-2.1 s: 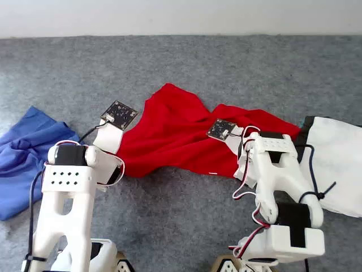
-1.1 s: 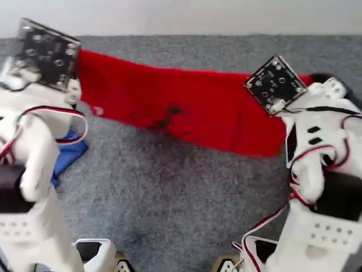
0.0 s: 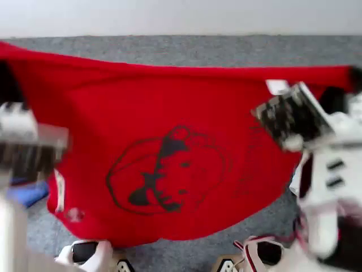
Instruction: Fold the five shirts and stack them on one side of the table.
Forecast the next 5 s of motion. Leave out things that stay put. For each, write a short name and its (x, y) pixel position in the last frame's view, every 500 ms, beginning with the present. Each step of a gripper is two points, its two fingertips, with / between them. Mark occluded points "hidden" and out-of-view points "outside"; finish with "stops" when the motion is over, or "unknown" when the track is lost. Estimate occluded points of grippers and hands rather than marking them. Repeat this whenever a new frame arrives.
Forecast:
red t-shirt: (164, 144) (169, 152) (172, 133) (173, 139) (173, 160) (173, 169) stops
left gripper: (0, 52)/(5, 52) (76, 56)/(79, 57) (102, 48)/(105, 50) (98, 71)/(101, 73) (111, 125)/(114, 126) (123, 203)/(127, 202) (120, 212)/(124, 212) (120, 221)/(124, 220) (121, 215)/(127, 213) (99, 154)/(110, 156) (98, 139)/(110, 141)
right gripper: (346, 76)/(351, 74) (286, 87)/(289, 85) (264, 62)/(267, 59) (261, 70)/(264, 67) (261, 112)/(264, 110) (268, 152)/(270, 150) (267, 160)/(269, 159) (268, 165)/(273, 162) (276, 160)/(286, 154) (266, 136)/(279, 128) (254, 134)/(267, 127)

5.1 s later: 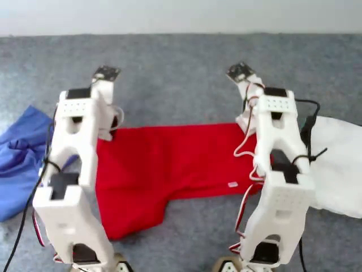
red t-shirt: (173, 170) (173, 170) (173, 170) (173, 170) (173, 170) (173, 170) (173, 170) (175, 168) (181, 162) stops
left gripper: (99, 139)/(110, 141) (81, 119)/(93, 120) (62, 111)/(74, 111) (47, 116)/(59, 114) outside outside outside outside outside outside outside
right gripper: (252, 135)/(264, 128) (254, 130)/(266, 123) (248, 134)/(262, 127) (240, 144)/(255, 139) (195, 172)/(205, 164) (137, 222)/(142, 210) (122, 231)/(124, 223) (119, 217)/(121, 213) (119, 184)/(121, 181) (129, 162)/(132, 158) (133, 164)/(138, 155)

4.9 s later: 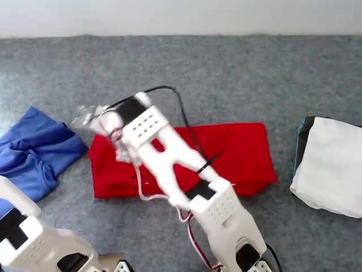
red t-shirt: (181, 162) (181, 162) (181, 162) (181, 162) (181, 162) (181, 162) (181, 162) (179, 162) (178, 162) (173, 161) (154, 160)
right gripper: (134, 164)/(139, 156) (129, 163)/(135, 153) (124, 161)/(132, 151) (139, 165)/(148, 155) (167, 165)/(175, 156) (188, 153)/(199, 145) (240, 153)/(257, 146) (238, 154)/(251, 149) (236, 155)/(244, 151) (225, 155)/(229, 152) (175, 152)/(179, 149)

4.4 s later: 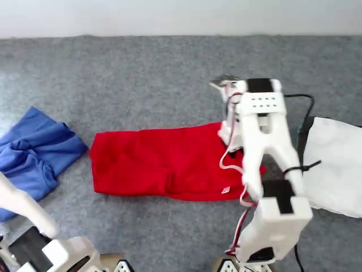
red t-shirt: (176, 162) (157, 160) (138, 159) stops
right gripper: (235, 155)/(239, 153) (185, 152)/(189, 150) (136, 149)/(138, 146) (113, 150)/(117, 146) (132, 159)/(138, 152) (126, 167)/(132, 157) (111, 173)/(117, 162) (121, 173)/(128, 164) (168, 163)/(181, 159) (216, 154)/(234, 154) (205, 164)/(225, 164)

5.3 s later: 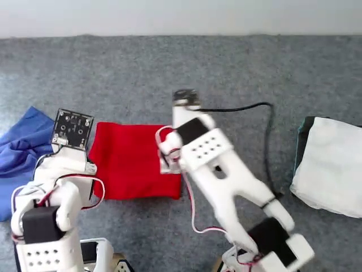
red t-shirt: (137, 161) (137, 161) (136, 160) (163, 155) (198, 150) (206, 147) (206, 147) (207, 148) (207, 148) (210, 148) (227, 149)
left gripper: (68, 164)/(76, 165) (34, 170)/(42, 170) (27, 169)/(35, 169) (25, 169)/(34, 169) (25, 169)/(34, 169) (25, 169)/(34, 169) (25, 169)/(34, 169) (25, 169)/(34, 169) (25, 169)/(34, 169) (26, 168)/(35, 168) (28, 167)/(37, 167)
right gripper: (171, 176)/(191, 175) (153, 176)/(175, 173) (152, 173)/(171, 170) (187, 158)/(200, 152) (232, 140)/(237, 130) (233, 135)/(250, 125) (204, 147)/(235, 148) (201, 145)/(244, 160) (201, 148)/(235, 156) (214, 148)/(228, 149) (231, 142)/(238, 142)

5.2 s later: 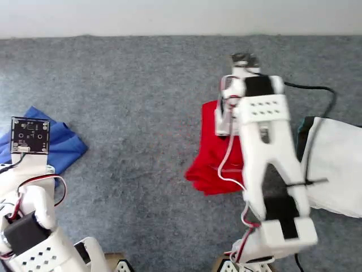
red t-shirt: (235, 150) (288, 153) (332, 158) (333, 163) stops
left gripper: (29, 166)/(37, 167) (29, 166)/(37, 167) (31, 166)/(40, 166) (58, 162)/(66, 164) (90, 156)/(98, 160) (100, 153)/(107, 157) (97, 151)/(105, 154) (90, 149)/(98, 152) (76, 151)/(85, 152) (51, 160)/(63, 161) (31, 167)/(46, 168)
right gripper: (238, 139)/(243, 139) (302, 145)/(307, 146) (354, 151)/(359, 154) (350, 159)/(360, 165) (341, 168)/(355, 177) (337, 173)/(350, 182) (335, 173)/(347, 182) (334, 173)/(345, 181) (333, 175)/(343, 183) (329, 183)/(338, 190) (325, 190)/(335, 196)

